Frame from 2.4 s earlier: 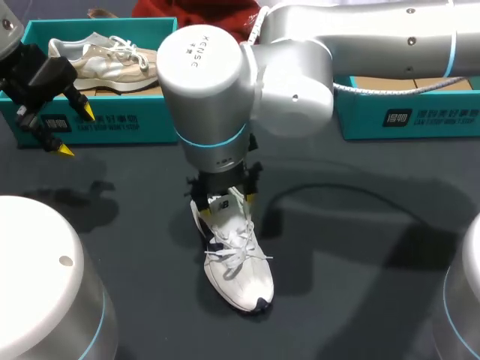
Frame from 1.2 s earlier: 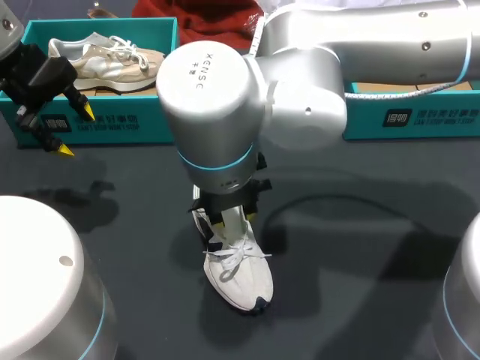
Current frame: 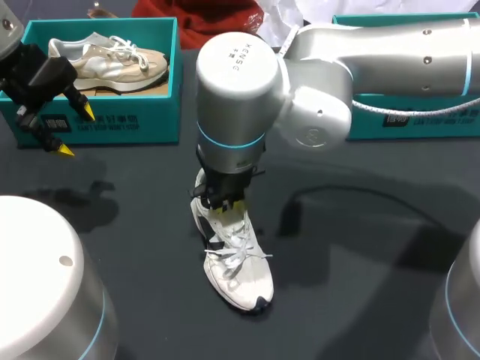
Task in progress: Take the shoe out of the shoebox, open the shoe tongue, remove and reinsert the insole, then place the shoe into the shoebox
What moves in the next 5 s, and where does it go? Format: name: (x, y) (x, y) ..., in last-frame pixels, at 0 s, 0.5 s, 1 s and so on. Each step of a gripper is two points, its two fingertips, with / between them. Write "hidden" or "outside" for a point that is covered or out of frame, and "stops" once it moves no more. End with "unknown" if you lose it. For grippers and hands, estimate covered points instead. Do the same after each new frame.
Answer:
white sneaker with black toe: (233, 242) (233, 242) (233, 242) (233, 242) (233, 242) (233, 242) (233, 242) (232, 243) (231, 244) (230, 245) (238, 231)
robot's right gripper: (219, 209)/(228, 206) (222, 209)/(231, 205) (218, 201)/(229, 192) (203, 196)/(221, 162) (209, 192)/(212, 155) (208, 186)/(202, 150) (205, 193)/(197, 159) (206, 198)/(197, 167) (207, 202)/(200, 178) (207, 196)/(203, 186) (208, 187)/(207, 180)

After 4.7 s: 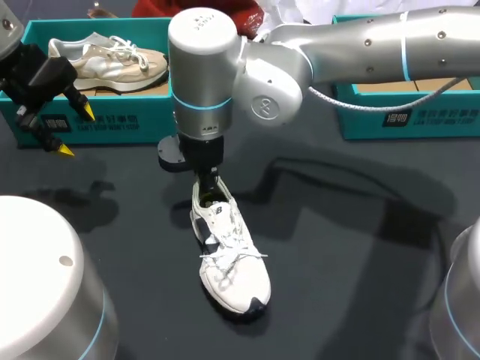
white sneaker with black toe: (229, 246) (244, 220) (257, 193) (260, 172) (296, 135) (345, 99) (385, 73) (418, 52) (440, 36) (452, 27) (450, 29)
robot's right gripper: (204, 197)/(202, 190) (220, 174)/(219, 166) (245, 127)/(244, 120) (250, 121)/(250, 114) (287, 82)/(287, 75) (347, 39)/(345, 33) (368, 31)/(366, 25) outside outside outside outside

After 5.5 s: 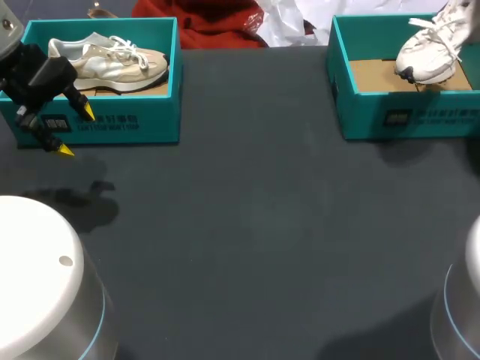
white sneaker with black toe: (448, 30) (435, 25) (427, 31) (427, 39) (427, 48) (425, 62) (424, 77) (422, 90) (422, 95) stops
robot's right gripper: outside outside outside outside outside outside outside (478, 90)/outside (471, 99)/(478, 97) (468, 98)/outside (461, 95)/outside

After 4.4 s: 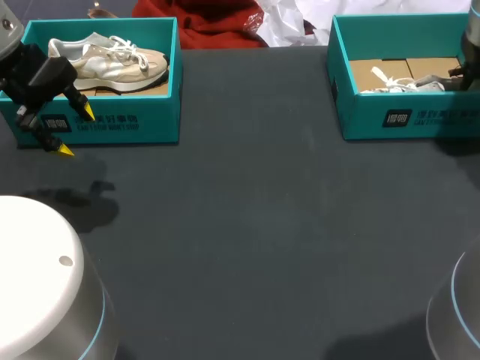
robot's left gripper: (89, 123)/(71, 155) (89, 123)/(71, 155) (89, 123)/(71, 155) (89, 123)/(71, 155) (89, 123)/(71, 155) (89, 123)/(71, 155) (70, 100)/(44, 131) (58, 73)/(21, 96) (38, 64)/outside (33, 42)/outside (43, 33)/(6, 37)
robot's right gripper: (469, 99)/outside (464, 95)/outside (459, 78)/outside (457, 62)/outside (440, 75)/outside (424, 94)/(468, 94) stops

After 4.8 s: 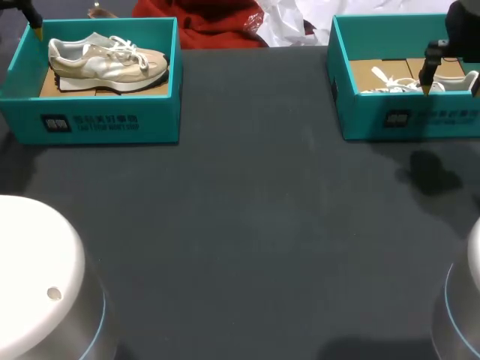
beige and white sneaker: (107, 65) (107, 65) (107, 65) (107, 65) (107, 65) (107, 65) (107, 65) (108, 63) (103, 46) (97, 26) (91, 6)
robot's left gripper: (38, 37)/(0, 41) (48, 31)/(11, 34) (63, 41)/(28, 43) (66, 49)/(41, 50) (67, 54)/(39, 55) (71, 61)/(42, 61) (70, 68)/(43, 68) (58, 69)/(51, 69) (54, 58)/(48, 59) (43, 28)/(36, 28) (29, 5)/(22, 5)

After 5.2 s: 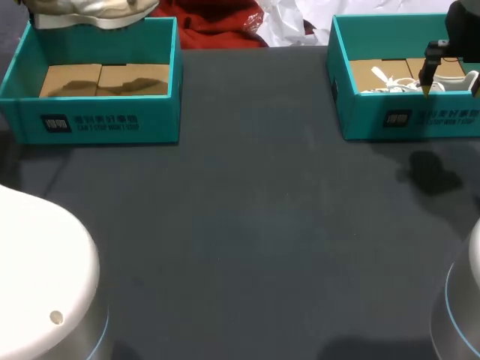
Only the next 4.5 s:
beige and white sneaker: (90, 1) (103, 7) (143, 51) (173, 97) (204, 142) (234, 188) (244, 204) (254, 220) (258, 228) (262, 236)
robot's left gripper: (26, 1)/(18, 1) (35, 15)/(26, 14) (69, 63)/(59, 62) (93, 107)/(83, 106) (111, 137)/(101, 136) (151, 179)/(141, 178) (152, 197)/(142, 196) (179, 216)/(170, 215) (193, 226)/(185, 225) (191, 232)/(182, 231)

